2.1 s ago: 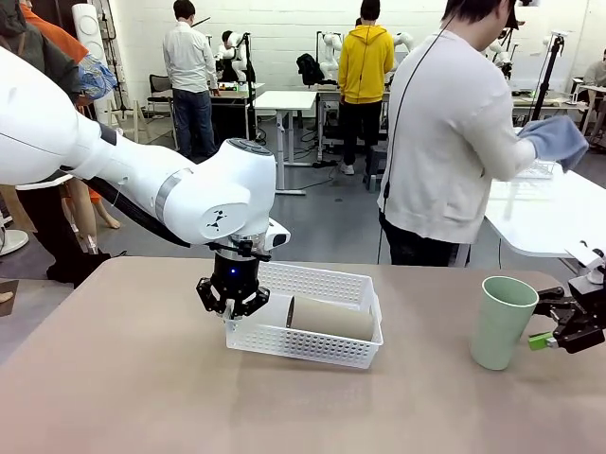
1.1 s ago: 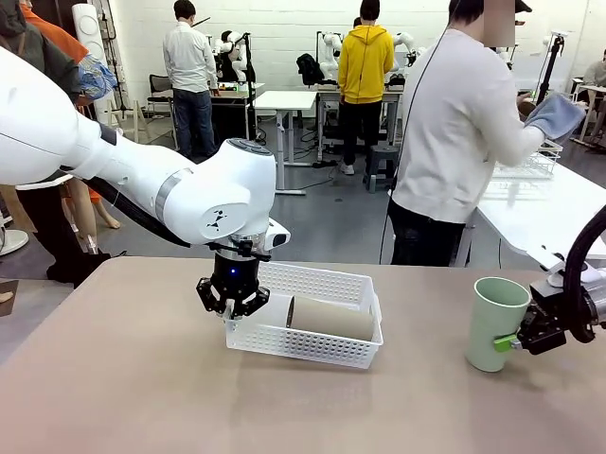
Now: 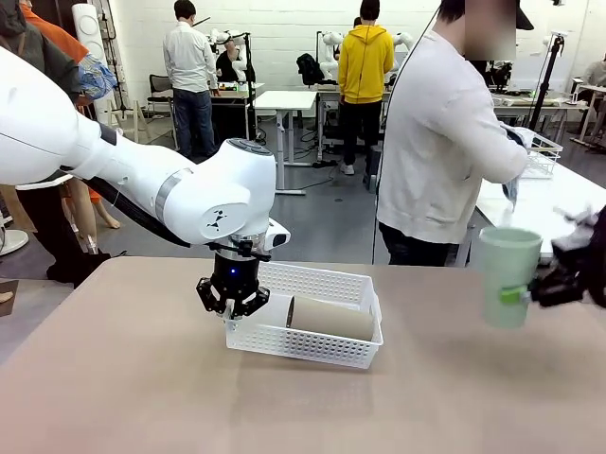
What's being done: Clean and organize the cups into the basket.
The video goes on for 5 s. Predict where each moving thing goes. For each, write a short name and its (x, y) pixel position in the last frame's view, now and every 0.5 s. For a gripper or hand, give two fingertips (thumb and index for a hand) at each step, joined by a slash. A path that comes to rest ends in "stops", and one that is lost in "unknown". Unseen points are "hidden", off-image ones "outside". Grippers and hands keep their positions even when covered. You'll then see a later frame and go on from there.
light green cup: (508, 277) (538, 215) (538, 214) (511, 212) (402, 207) (362, 231) (348, 250) (340, 268) (335, 282) (330, 288) (328, 292)
blue cloth: (516, 156) (508, 155) (513, 151) (516, 151) (526, 151) (541, 150) (539, 152) (533, 155) (523, 170) (515, 172) (514, 168)
robot's right gripper: (486, 280)/(500, 299) (510, 220)/(526, 234) (510, 222)/(527, 235) (487, 214)/(501, 229) (394, 220)/(399, 234) (358, 242)/(360, 258) (347, 261)/(349, 275) (337, 277)/(339, 291) (333, 292)/(337, 307) (330, 293)/(334, 309) (334, 282)/(338, 299)

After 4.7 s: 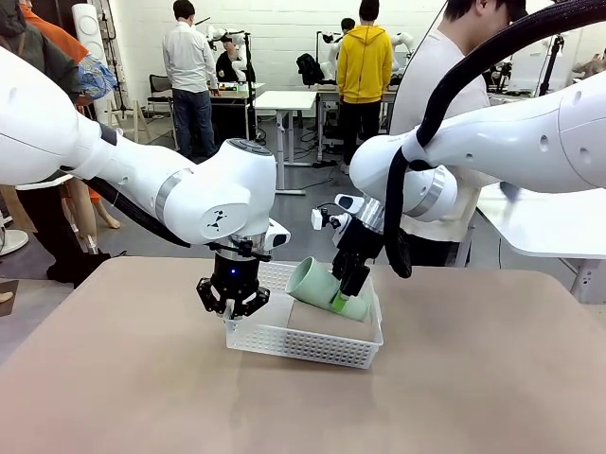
brown cup: hidden hidden hidden (526, 142) (519, 136) (514, 155) (514, 193) (514, 231) (508, 276) (499, 316) (499, 316)
blue cloth: (512, 170) (515, 166) (518, 162) (520, 169) (524, 165) (531, 169) (540, 186) (549, 203) (553, 210) stops
hand on the left: outside outside outside (530, 149)/(546, 155) (533, 143)/(549, 145) (528, 161)/(542, 165) (516, 199)/(528, 209) (505, 237)/(515, 253) (491, 278)/(495, 298) (489, 292)/(486, 313) (521, 219)/(520, 228)
hand on the right: outside outside outside (519, 145)/(538, 140) outside outside outside (541, 185)/(555, 182) (535, 189)/(549, 188) (520, 195)/(535, 196) (501, 198)/(515, 199)
robot's right gripper: (331, 289)/(335, 307) (339, 270)/(343, 287) (391, 222)/(397, 241) (506, 225)/(522, 245) (536, 250)/(554, 269) stops

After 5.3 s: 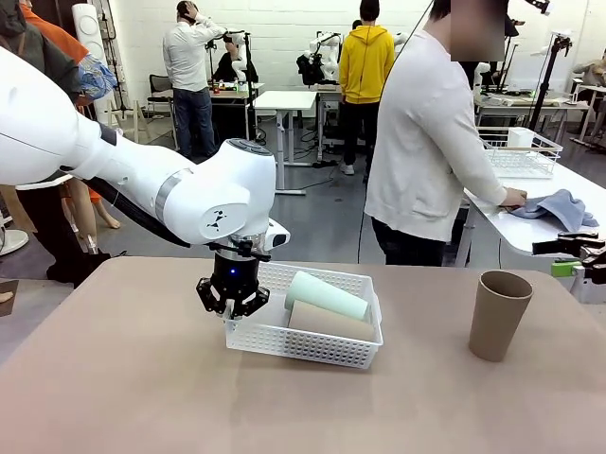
brown cup: (499, 316) (499, 316) (499, 316) (499, 316) (499, 316) (499, 316) (498, 316) (496, 315) (502, 306) (509, 298) (532, 249)
blue cloth: (553, 210) (554, 214) (584, 142) (536, 207) (521, 212) (521, 212) (521, 210) (524, 202) (525, 205) stops
hand on the left: (522, 195)/(526, 201) (571, 181)/(570, 189) (602, 127)/(604, 135) (552, 199)/(551, 209) (565, 216)/(562, 227) (530, 195)/(528, 204) (525, 187)/(528, 192) (556, 176)/(556, 186) (554, 192)/(562, 202) (553, 208)/(568, 218) (548, 225)/(569, 233)
hand on the right: (501, 201)/(512, 202) (516, 192)/(526, 196) (555, 96)/(560, 100) (494, 164)/(501, 158) outside outside (506, 193)/(513, 196) outside outside (503, 187)/(513, 185) (501, 189)/(510, 187)
robot's right gripper: (535, 251)/(552, 270) (536, 277)/(554, 300) (526, 300)/(545, 325) (518, 310)/(536, 340) (517, 312)/(534, 341) (506, 318)/(524, 347) (488, 326)/(507, 355) (476, 324)/(496, 355) (474, 339)/(477, 344) (476, 322)/(494, 348) (502, 262)/(523, 288)

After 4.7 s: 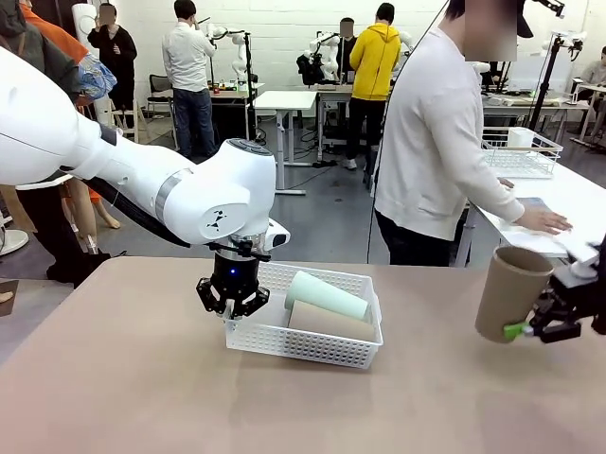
brown cup: (511, 294) (539, 233) (540, 232) (523, 231) (438, 225) (397, 241) (368, 263) (342, 280) (334, 283) (335, 289) (338, 293)
hand on the left: (552, 215)/(571, 224) (547, 229)/(568, 236) (548, 229)/(569, 238) (550, 230)/(570, 240) stops
robot's right gripper: (486, 303)/(505, 329) (507, 247)/(528, 273) (508, 249)/(529, 275) (498, 249)/(520, 275) (423, 244)/(442, 264) (390, 270)/(404, 284) (378, 287)/(388, 300) (355, 296)/(363, 307) (350, 299)/(358, 309) stops

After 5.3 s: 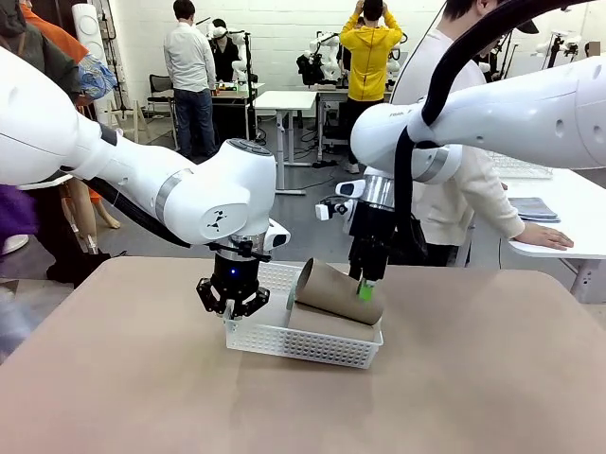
robot's right gripper: (354, 286)/(364, 298) (379, 255)/(397, 271) (444, 246)/(473, 271) (487, 255)/(517, 284) (487, 254)/(517, 283) (487, 254)/(517, 283) (487, 254)/(517, 283) (487, 254)/(517, 283) (521, 274)/(548, 281) (581, 276)/outside outside

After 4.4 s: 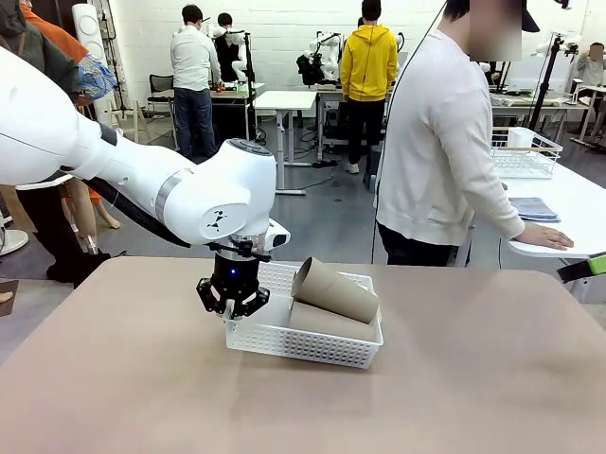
light green cup: (327, 298) (327, 298) (327, 298) (326, 298) (323, 297) (321, 297) (244, 289) (194, 286) (173, 288) stops
brown cup: (330, 325) (330, 325) (330, 325) (329, 325) (325, 325) (322, 325) (238, 317) (183, 312) (159, 317) stops
brown cup: (335, 291) (335, 291) (335, 291) (334, 291) (331, 291) (328, 291) (247, 284) (193, 280) (171, 283) stops
white plastic basket: (304, 316) (304, 316) (304, 316) (303, 316) (300, 316) (296, 316) (214, 307) (157, 304) (136, 307) stops
robot's left gripper: (231, 327)/(228, 326) (231, 327)/(228, 326) (231, 327)/(228, 326) (231, 327)/(228, 326) (231, 327)/(228, 326) (224, 325)/(221, 324) (136, 318)/(133, 317) (82, 319)/(79, 319) (71, 323)/(56, 320) (82, 320)/(51, 315) (85, 317)/(44, 311)
robot's right gripper: (568, 276)/(595, 265) outside outside outside stops

